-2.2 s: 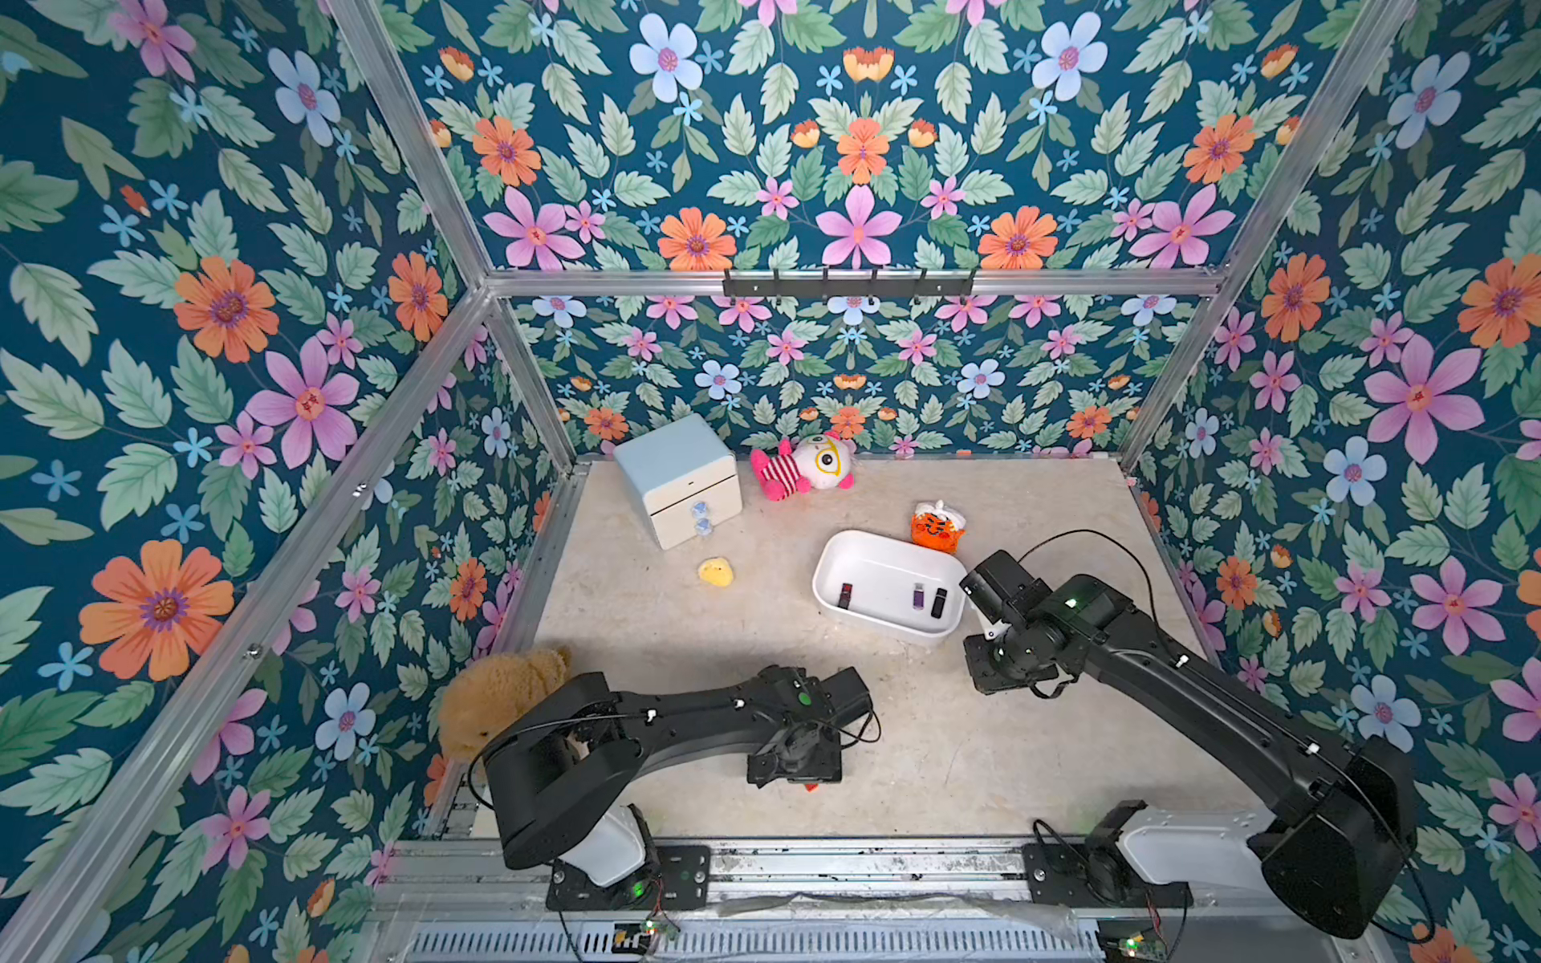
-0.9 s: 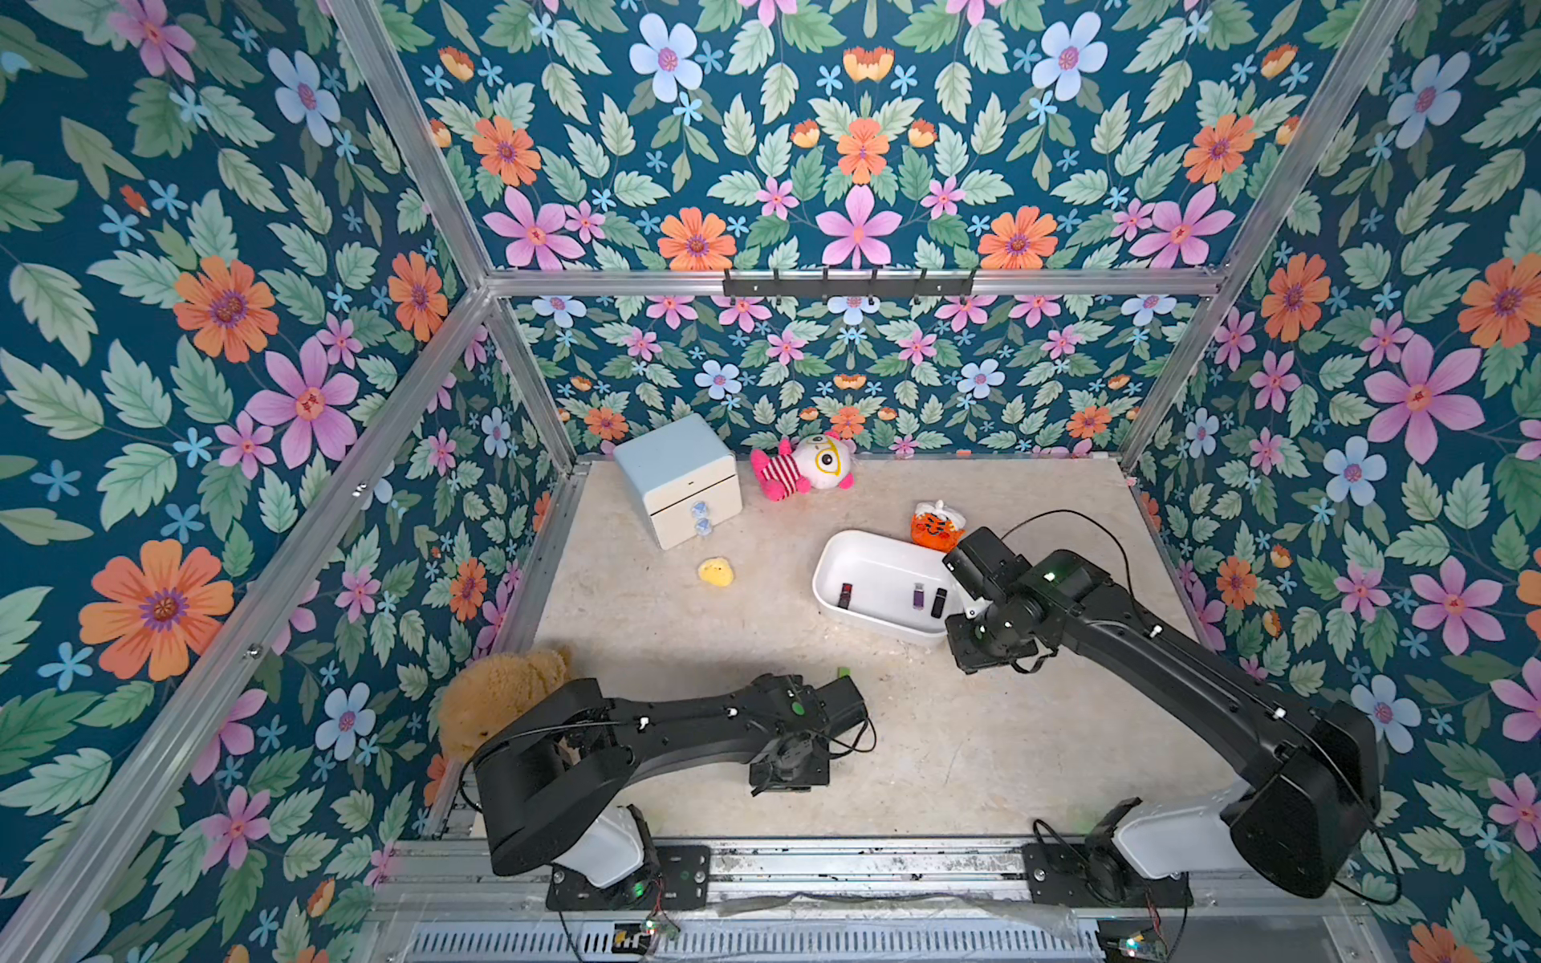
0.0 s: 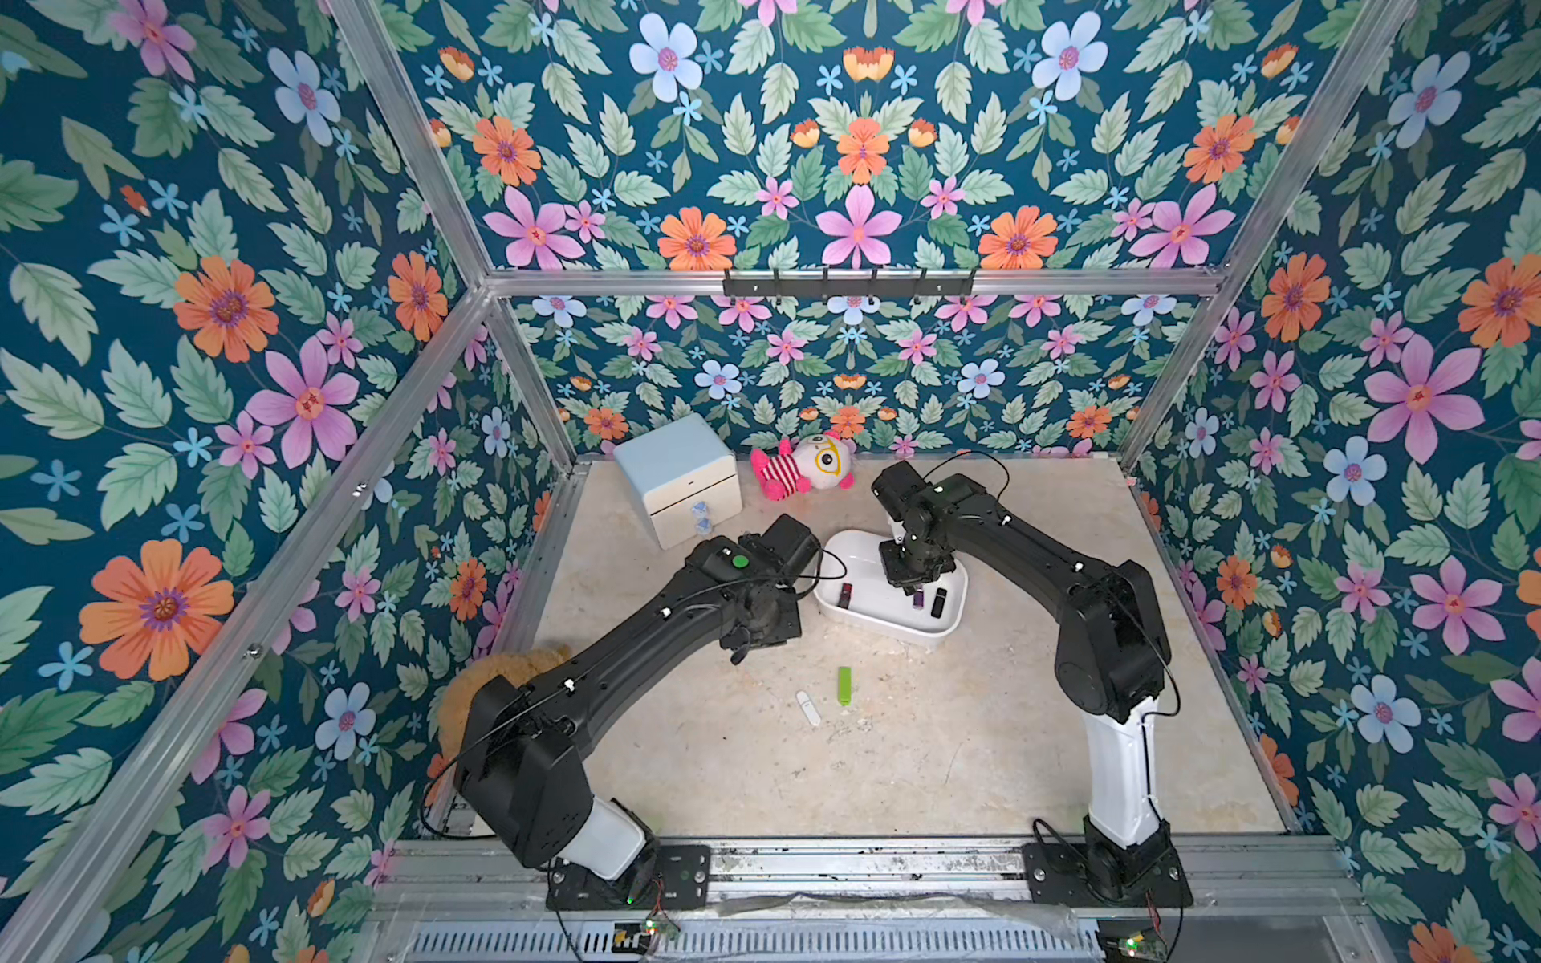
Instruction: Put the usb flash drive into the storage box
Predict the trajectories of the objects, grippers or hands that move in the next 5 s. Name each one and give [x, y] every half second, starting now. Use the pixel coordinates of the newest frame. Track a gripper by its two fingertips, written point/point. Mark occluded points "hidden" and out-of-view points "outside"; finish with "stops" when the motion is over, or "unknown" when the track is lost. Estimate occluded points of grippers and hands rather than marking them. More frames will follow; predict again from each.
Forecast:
robot's left gripper: [763, 636]/[773, 634] [760, 621]/[770, 620] [759, 621]/[769, 621] [765, 600]/[775, 599] [784, 570]/[794, 570] [818, 556]/[826, 557] [840, 572]/[848, 573] [844, 585]/[853, 587] stops
robot's right gripper: [902, 580]/[910, 579] [900, 585]/[908, 584] [898, 591]/[906, 589] [894, 593]/[915, 589] [898, 554]/[922, 552] [974, 580]/[1003, 585] [993, 591]/[1025, 599] [998, 599]/[1031, 607] stops

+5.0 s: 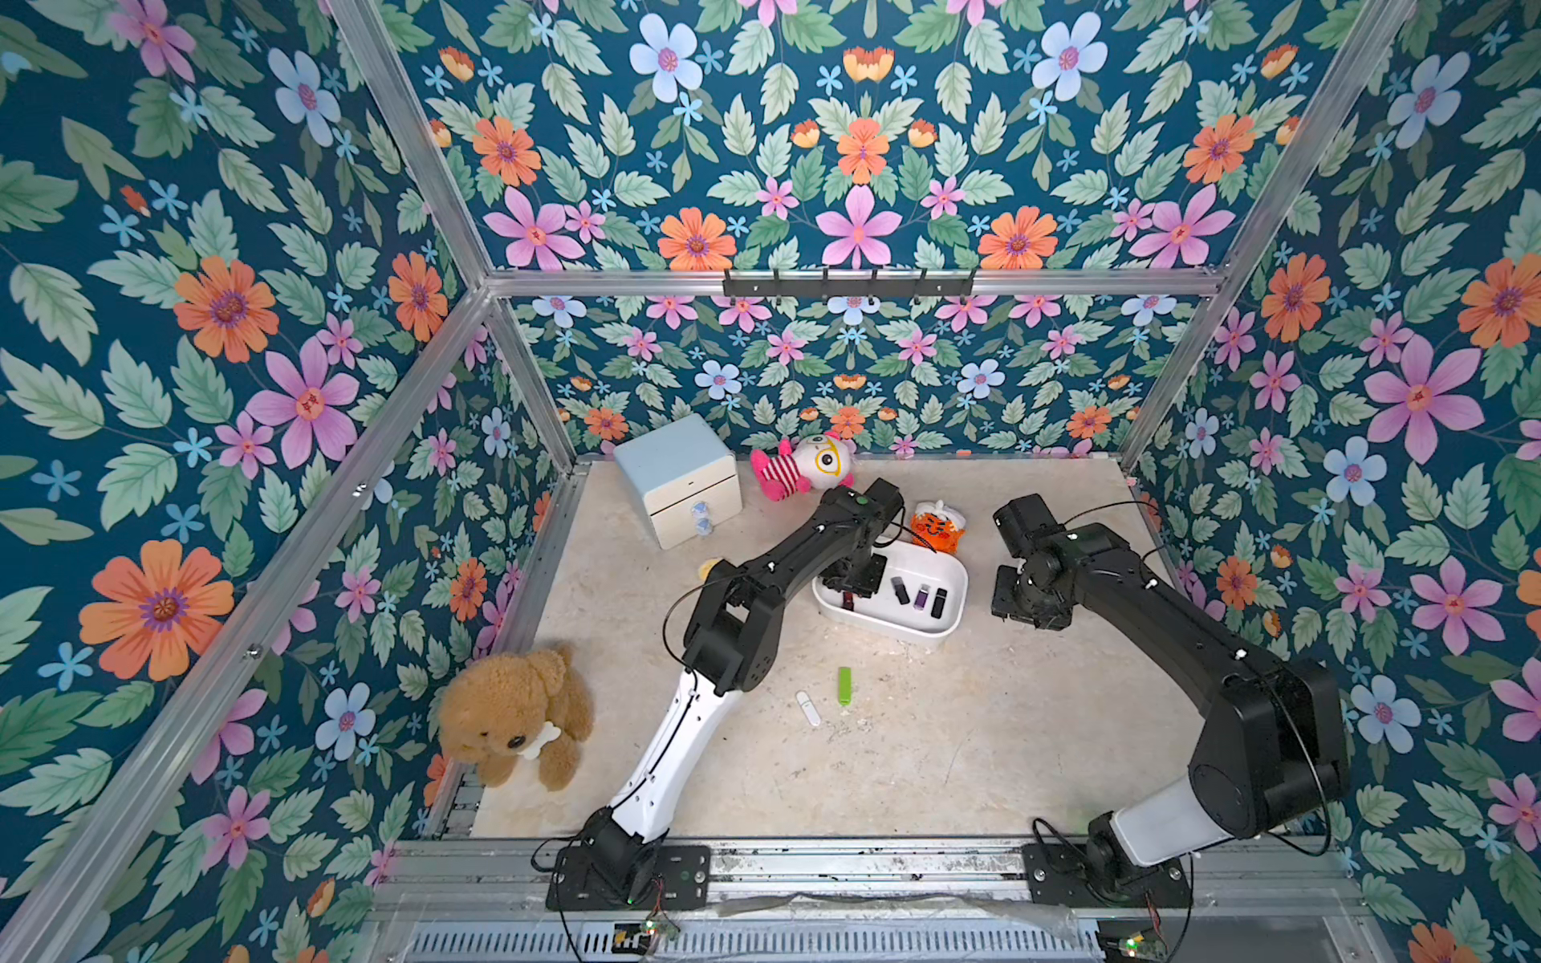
green usb flash drive: [845, 684] [845, 684] [845, 684] [845, 684] [845, 684] [846, 686] [850, 686] [883, 664] [934, 621] [908, 590] [891, 588]
robot's left gripper: [841, 587]/[861, 593] [841, 533]/[876, 540] [745, 608]/[792, 611] [705, 667]/[755, 662] [700, 682]/[750, 676] [702, 699]/[752, 691] [717, 705]/[766, 699] [740, 711]/[787, 706] [774, 696]/[819, 692] stops
robot's right gripper: [1002, 608]/[1035, 616] [993, 605]/[1027, 612] [883, 665]/[921, 664] [835, 687]/[869, 683] [834, 695]/[863, 691] [838, 688]/[863, 684] [845, 684]/[851, 683] [861, 652]/[869, 651] [940, 613]/[949, 614] [896, 580]/[904, 580] [888, 585]/[896, 584]

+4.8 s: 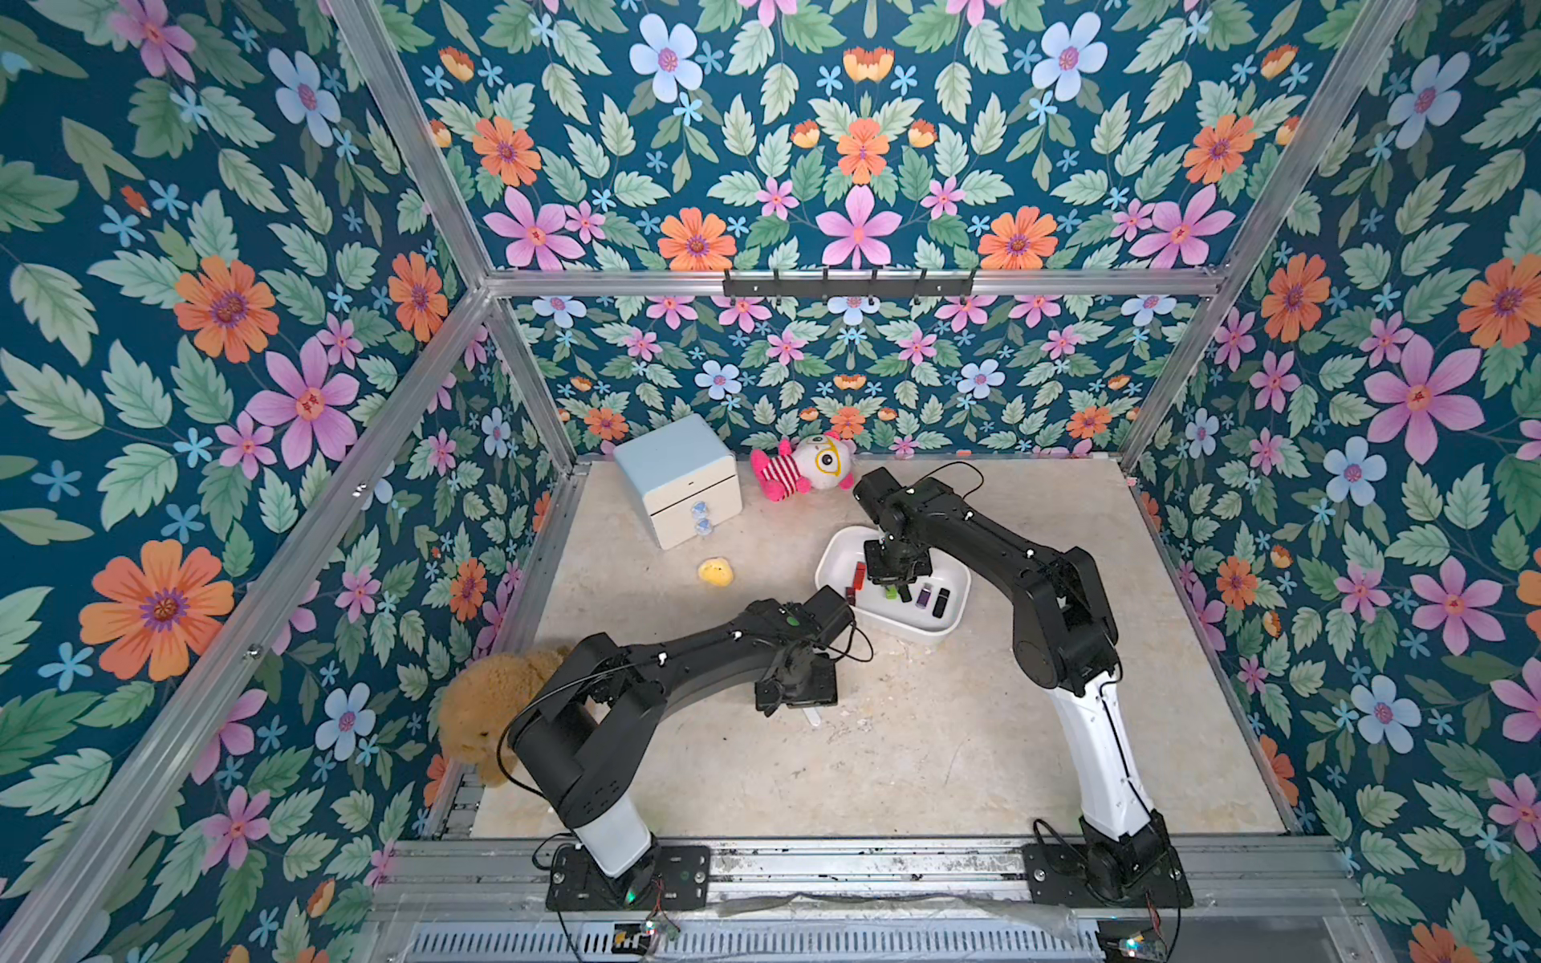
white storage box: [893, 583] [893, 583] [893, 583] [893, 583] [893, 583] [893, 583] [893, 583] [893, 583] [886, 595] [876, 617] [867, 638]
red usb flash drive: [860, 575] [860, 575] [860, 575] [860, 575] [860, 575] [860, 575] [860, 575] [860, 575] [854, 584] [847, 604] [840, 622]
dark grey usb flash drive: [905, 590] [907, 590] [908, 590] [908, 588] [908, 587] [908, 587] [908, 587] [908, 587] [902, 602] [894, 625] [886, 648]
green usb flash drive: [891, 587] [891, 589] [891, 590] [891, 590] [891, 590] [891, 590] [891, 590] [891, 590] [884, 602] [875, 624] [867, 645]
purple usb flash drive: [925, 595] [925, 595] [925, 595] [925, 595] [925, 595] [925, 595] [925, 595] [925, 595] [919, 611] [910, 637] [901, 662]
black usb flash drive: [941, 602] [941, 602] [941, 602] [941, 602] [941, 602] [941, 602] [941, 602] [941, 602] [934, 620] [924, 648] [915, 674]
robot's left gripper: [780, 700]/[823, 697] [781, 702]/[824, 698] [783, 707]/[826, 705] [784, 709]/[828, 708] [785, 714]/[820, 714] [796, 716]/[805, 716] [796, 716]/[804, 716] [793, 714]/[802, 714] [792, 714]/[801, 714] [792, 704]/[801, 704] [797, 673]/[806, 673]
robot's right gripper: [887, 580]/[894, 580] [888, 590]/[896, 590] [886, 590]/[896, 590] [881, 590]/[900, 588] [885, 559]/[908, 558] [898, 561]/[925, 560] [890, 520]/[930, 521] [874, 520]/[913, 523] [868, 545]/[905, 551] [861, 578]/[900, 582] [863, 585]/[904, 592]

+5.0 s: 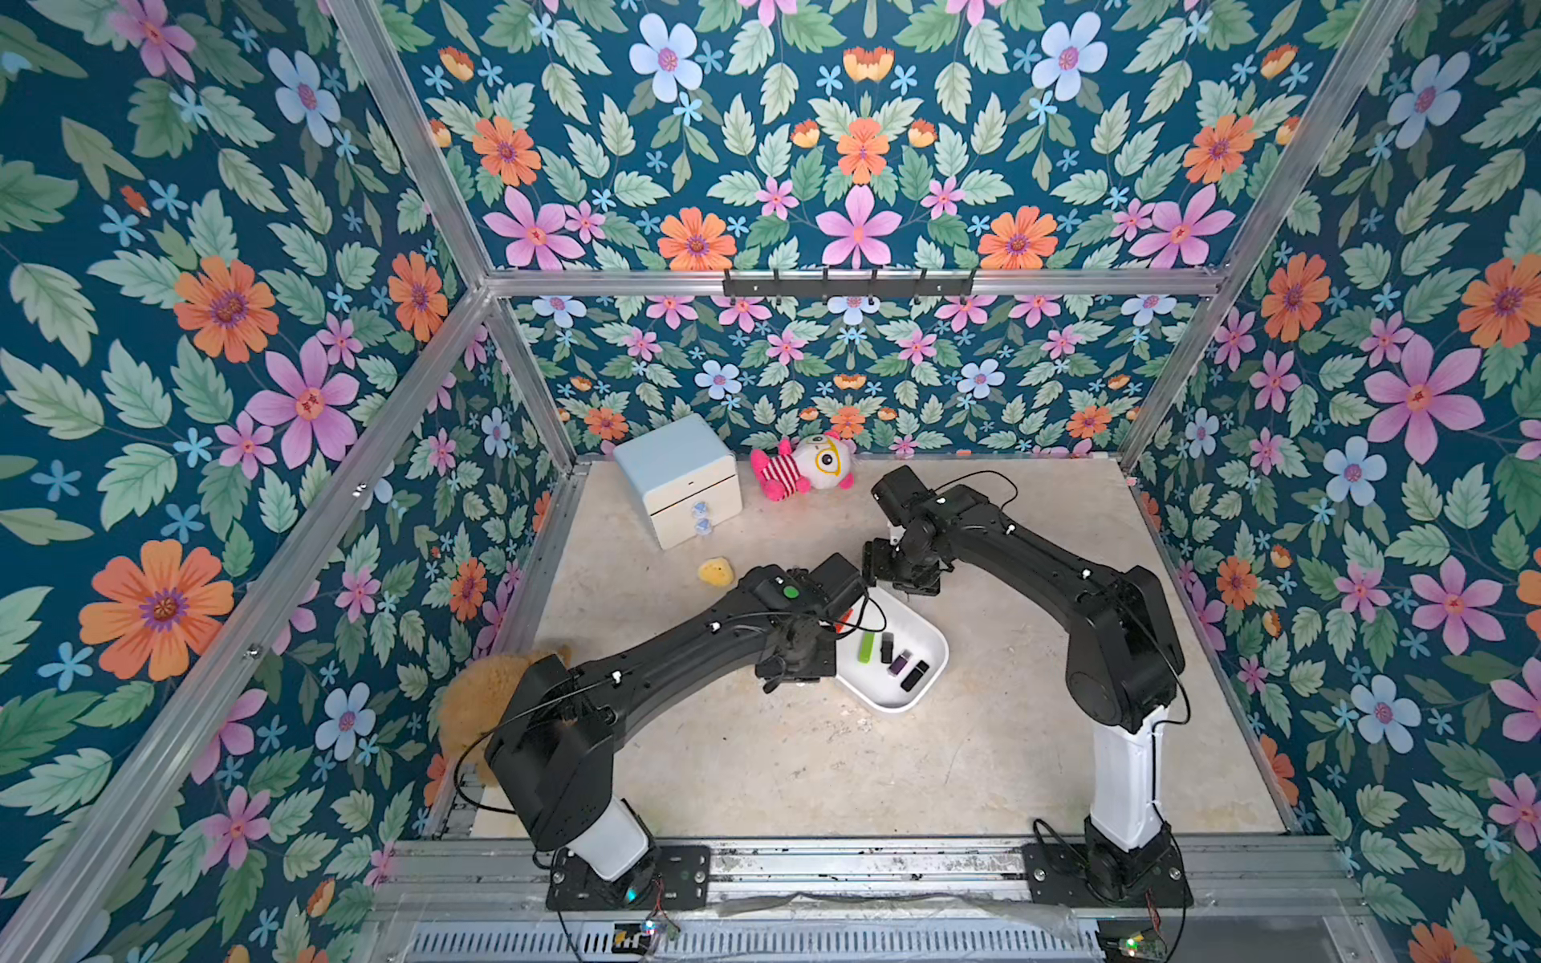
robot's left gripper: [797, 670]/[806, 670] [827, 624]/[836, 626] [831, 634]/[839, 636] [841, 647]/[849, 649] [843, 652]/[851, 654] [841, 648]/[856, 652] [803, 578]/[864, 589] [630, 579]/[697, 569] [597, 607]/[658, 592] [600, 594]/[660, 583] [599, 592]/[658, 580]
robot's right gripper: [865, 581]/[906, 588] [947, 574]/[990, 591] [977, 585]/[1019, 607] [977, 588]/[1019, 609] [977, 586]/[1020, 607] [977, 587]/[1020, 608] [984, 575]/[1032, 596] [1028, 581]/[1090, 604] [1045, 578]/[1109, 596] [1062, 597]/[1125, 616] [1047, 594]/[1109, 609]

